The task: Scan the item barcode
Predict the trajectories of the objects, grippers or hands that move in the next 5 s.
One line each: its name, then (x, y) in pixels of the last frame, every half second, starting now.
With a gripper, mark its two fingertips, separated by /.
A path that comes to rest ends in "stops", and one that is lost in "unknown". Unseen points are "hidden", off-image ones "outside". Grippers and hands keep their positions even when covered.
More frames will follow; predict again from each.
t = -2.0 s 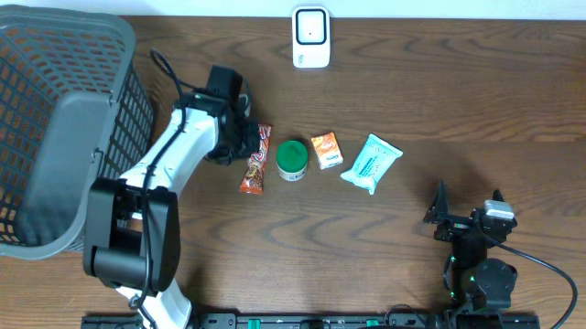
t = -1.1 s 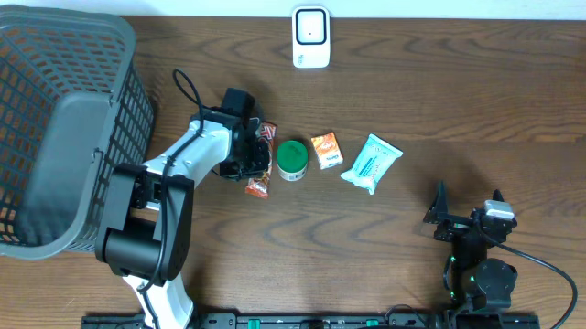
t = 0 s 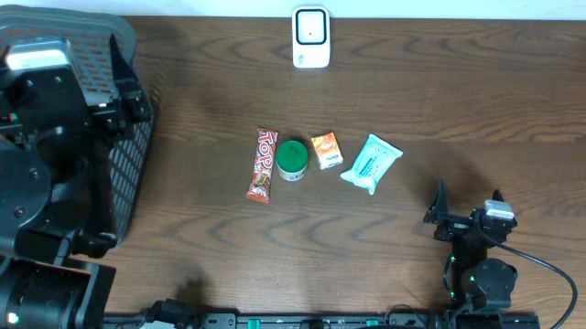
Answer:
robot's left gripper: (26, 50)/(118, 40) outside/(20, 211) outside/(26, 258) (26, 243)/(110, 234) (105, 218)/(168, 216) (153, 206)/(203, 208) (162, 203)/(208, 201) (160, 205)/(205, 199) (158, 196)/(205, 193) (159, 191)/(206, 188) (159, 191)/(205, 188)
robot's right gripper: (443, 182)/(492, 190) (443, 182)/(492, 190) (428, 185)/(478, 184) (343, 153)/(391, 140) (278, 151)/(324, 146) (280, 148)/(325, 149) (268, 160)/(311, 160) (264, 176)/(305, 176) (268, 173)/(309, 173) (272, 169)/(314, 168) (276, 162)/(313, 161)

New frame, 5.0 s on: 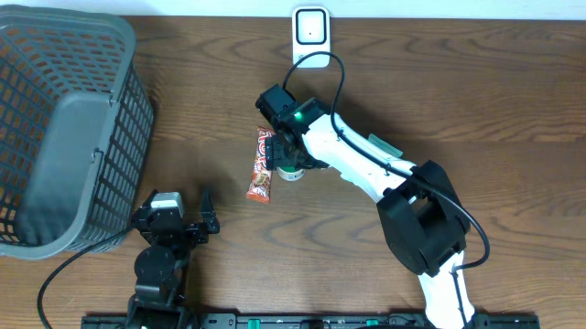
white jar with green lid: (292, 160) (294, 162) (300, 165) (306, 170) (308, 179) (289, 157) (277, 72) (287, 11) hidden hidden hidden
robot's right gripper: (276, 162)/(312, 161) (281, 171)/(308, 170) (285, 178)/(312, 177) (291, 175)/(320, 174) (288, 193)/(318, 195) (279, 178)/(308, 179) (253, 90)/(281, 80) (278, 6)/(311, 1) outside/(338, 0) (297, 29)/(323, 28) (424, 45)/(456, 54)

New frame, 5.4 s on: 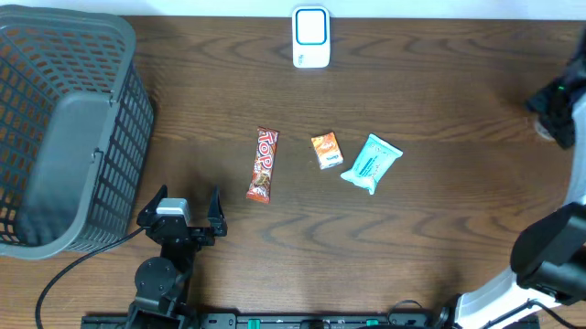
white jar with green lid: (552, 123) (562, 171) (568, 179) stops
robot's right gripper: (540, 112)/(561, 136) (554, 160)/(564, 187) outside (400, 87)/(438, 118) (319, 127)/(339, 163) (322, 136)/(337, 166) (329, 161)/(345, 176) (318, 166)/(344, 175) (308, 141)/(331, 148) (306, 29)/(333, 33) outside

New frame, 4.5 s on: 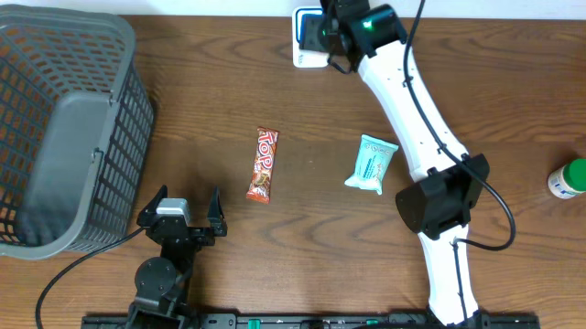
light teal wipes packet: (372, 164) (372, 164) (372, 164) (372, 164) (372, 164) (372, 164) (372, 164) (372, 164) (372, 164) (372, 166) (343, 161)
robot's right gripper: (306, 29)/(333, 33) outside (312, 19)/(335, 22) (410, 33)/(438, 32) (535, 100)/(559, 112) (507, 96)/(542, 122) (380, 143)/(423, 159) (360, 148)/(390, 159) (347, 140)/(377, 150) (370, 161)/(370, 161) (300, 149)/(300, 149)

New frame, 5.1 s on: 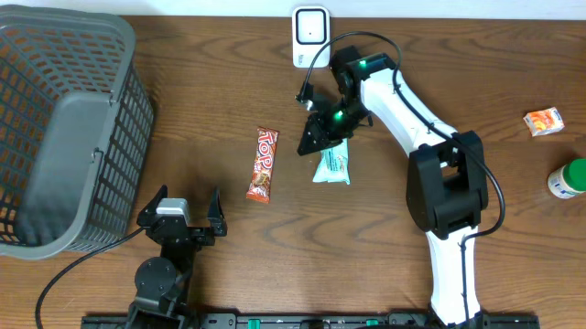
light teal wipes packet: (333, 159) (351, 156) (353, 155) (343, 164) (323, 180) (314, 188) (318, 188) (319, 189) stops
robot's right gripper: (300, 152)/(304, 152) (299, 173)/(336, 157) (325, 150)/(355, 130) (356, 151)/(357, 151) (300, 177)/(301, 177) (314, 189)/(317, 188) (355, 162)/(355, 162) (309, 181)/(309, 181) (321, 185)/(321, 185) (319, 170)/(319, 170) (336, 183)/(338, 182)

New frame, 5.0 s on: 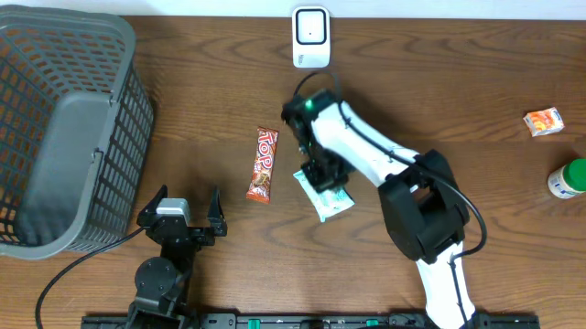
light teal wipes packet: (323, 189) (323, 189) (323, 189) (323, 189) (323, 189) (320, 188) (313, 185) (315, 197) (312, 199) (309, 201) (298, 207)
robot's right gripper: (336, 190)/(336, 190) (301, 176)/(340, 160) (298, 204)/(334, 182) (365, 147)/(423, 151) (333, 193)/(370, 213) (331, 208)/(361, 232) (324, 208)/(325, 210) (348, 209)/(350, 210) (321, 208)/(355, 205) (311, 207)/(336, 194) (313, 210)/(313, 210)

